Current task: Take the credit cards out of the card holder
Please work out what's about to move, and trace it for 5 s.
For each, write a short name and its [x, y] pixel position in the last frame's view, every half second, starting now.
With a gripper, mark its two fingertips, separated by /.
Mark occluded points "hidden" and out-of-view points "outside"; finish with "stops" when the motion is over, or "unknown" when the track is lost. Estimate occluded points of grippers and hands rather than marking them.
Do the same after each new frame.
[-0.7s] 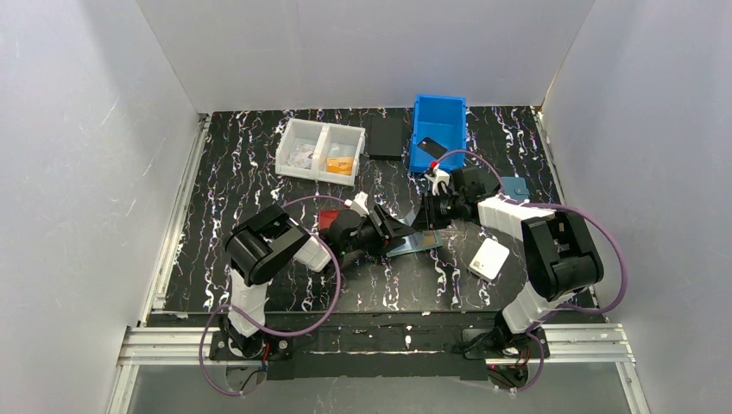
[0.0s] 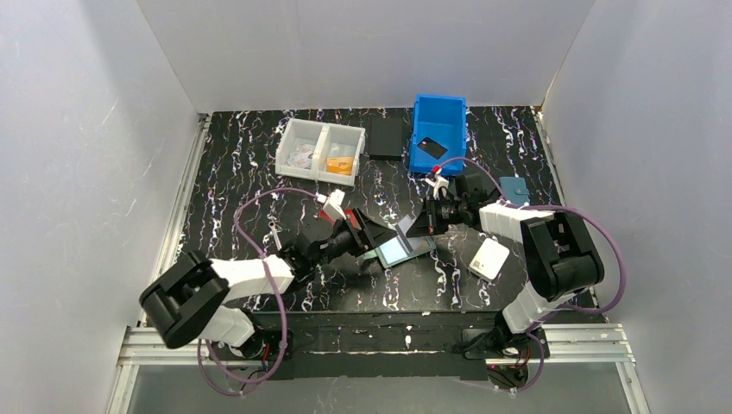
light blue-green card holder: [403, 248] [401, 250] [399, 252] [398, 252] [393, 252] [387, 253] stops
grey card with black stripe: [407, 234] [402, 236] [398, 238] [397, 237] [396, 238] stops
robot's left gripper: [383, 238]/[396, 232] [380, 256]/[394, 248] [387, 256]/[397, 248] [390, 247]/[396, 241] [393, 238]/[394, 236] [389, 240]/[389, 239] [386, 242]/[386, 241] [385, 243]/[386, 242] [384, 245]/[384, 245] stops
robot's right gripper: [407, 234]/[407, 234] [401, 238]/[401, 238] [399, 239]/[399, 239] [397, 235]/[397, 235] [396, 235]/[396, 235] [395, 239]/[395, 240] stops

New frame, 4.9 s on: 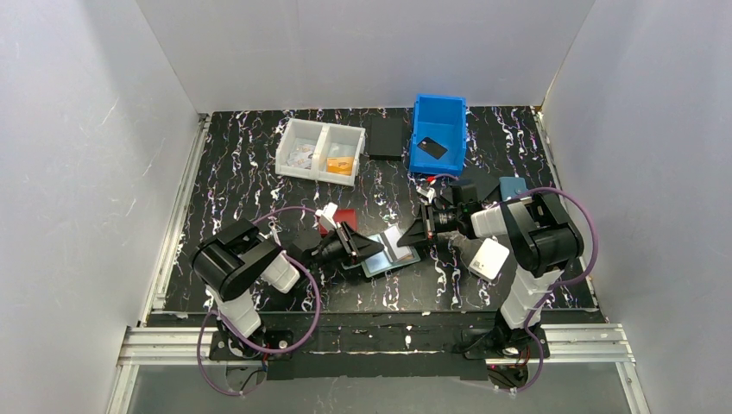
grey card with black stripe: [393, 242] [393, 241] [393, 240] [393, 241] [390, 243] [382, 249] [375, 254] [375, 257] [380, 262] stops
robot's left gripper: [382, 248]/[384, 245] [383, 250]/[386, 246] [386, 247]/[389, 243] [387, 244]/[388, 243] [385, 248]/[385, 247] [375, 254]/[376, 254] [368, 260]/[369, 260] [368, 259]/[369, 259] [374, 263]/[374, 264] stops
robot's right gripper: [398, 243]/[398, 243] [397, 241]/[397, 241] [397, 240]/[397, 240] [397, 240]/[397, 240] [397, 244]/[397, 244] [398, 245]/[398, 245] [400, 237]/[406, 237] [413, 247]/[410, 232] [412, 264]/[401, 247] [407, 256]/[403, 240] [388, 270]/[380, 244]

